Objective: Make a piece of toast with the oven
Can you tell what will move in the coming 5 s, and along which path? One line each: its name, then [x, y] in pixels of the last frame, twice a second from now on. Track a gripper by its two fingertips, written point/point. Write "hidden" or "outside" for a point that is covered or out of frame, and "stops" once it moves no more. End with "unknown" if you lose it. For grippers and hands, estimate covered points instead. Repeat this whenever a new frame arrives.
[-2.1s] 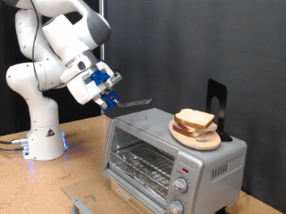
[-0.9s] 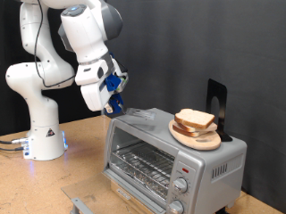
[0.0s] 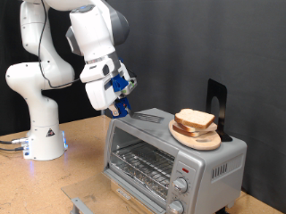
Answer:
spatula with blue grip block: [130, 111] [135, 113] [140, 114] [143, 113] [144, 112] [143, 110] [143, 110] [146, 110] [150, 111] [156, 111] [161, 111]
gripper: [118, 113]/[123, 108] [123, 116]/[128, 110] [128, 117]/[133, 111] [131, 116]/[136, 110] [132, 115]/[136, 109] [132, 112]/[136, 106] [131, 112]/[135, 106] [133, 112]/[138, 105] [137, 114]/[142, 108] [145, 114]/[149, 107] [150, 114]/[154, 107]

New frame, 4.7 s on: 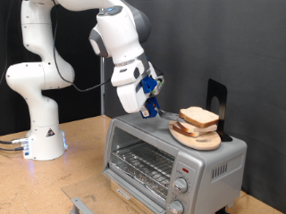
slice of white bread: [199, 117] [199, 116] [199, 115] [196, 112] [196, 112] [196, 111] [192, 106] [186, 100] [174, 98] [150, 98] [132, 99]
spatula with blue grip block: [159, 111] [163, 111] [164, 112] [166, 110] [167, 110] [168, 110] [164, 106] [158, 100] [146, 99] [122, 99] [105, 100]
gripper: [148, 114]/[152, 107] [152, 115]/[155, 108] [153, 117]/[156, 110] [156, 114]/[159, 107] [160, 113]/[163, 106] [161, 115]/[163, 108] [156, 109]/[158, 103] [147, 101]/[149, 95] [139, 104]/[141, 98] [113, 104]/[116, 98] [93, 105]/[98, 99]

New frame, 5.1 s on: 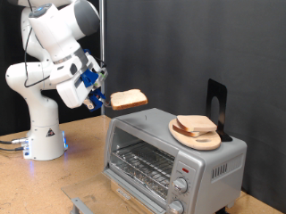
slice of white bread: [129, 99] [114, 110] [99, 121] [96, 133] [101, 146] [106, 159] [114, 163] [124, 162] [133, 160] [137, 157] [138, 156]
spatula with blue grip block: [102, 101] [87, 111] [72, 120] [69, 131] [74, 143] [80, 155] [87, 158] [96, 157] [105, 155] [110, 151] [112, 149]
gripper: [93, 106]/[97, 99] [77, 114]/[82, 107] [56, 123]/[64, 115] [53, 134]/[60, 126] [65, 149]/[72, 141] [69, 159]/[76, 152] [70, 167]/[77, 159] [79, 166]/[85, 158] [96, 161]/[99, 154] [107, 156]/[106, 150] [107, 153]/[106, 146]

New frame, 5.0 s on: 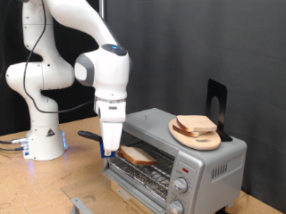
slice of white bread: [138, 156] [133, 157] [135, 157] [148, 154] [153, 154] stops
spatula with blue grip block: [112, 149] [105, 150] [103, 149] [108, 147] [103, 144] [91, 139] [87, 132] [86, 116] [94, 105] [109, 102] [125, 99]
gripper: [107, 153]/[106, 146] [97, 155]/[97, 148] [95, 153]/[94, 146] [102, 150]/[102, 143] [100, 151]/[100, 143] [83, 144]/[85, 136] [79, 141]/[81, 133] [75, 121]/[77, 113] [78, 113]/[80, 106] [110, 106]/[109, 100] [121, 104]/[120, 98]

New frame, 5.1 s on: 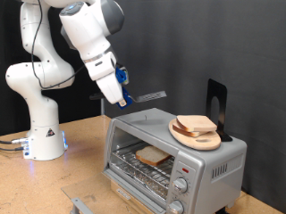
spatula with blue grip block: [128, 99] [140, 100] [146, 105] [150, 111] [153, 113] [155, 114] [158, 113] [161, 114] stops
gripper: [123, 104]/[123, 98] [138, 104]/[136, 100] [142, 108]/[141, 103] [147, 114]/[145, 109] [150, 116]/[146, 108] [153, 117]/[147, 108] [156, 115]/[149, 109] [160, 110]/[151, 106] [159, 106]/[150, 102] [154, 92]/[148, 85] [143, 91]/[136, 86]

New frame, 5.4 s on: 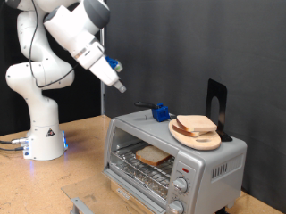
gripper: [124, 90]/[122, 85] [106, 90]/[106, 83] [88, 98]/[100, 85] [91, 99]/[100, 80] [78, 103]/[88, 81] [75, 106]/[87, 83] [55, 114]/[67, 90] [48, 115]/[59, 90] [47, 134]/[59, 109] [40, 158]/[56, 134] [44, 166]/[58, 141]

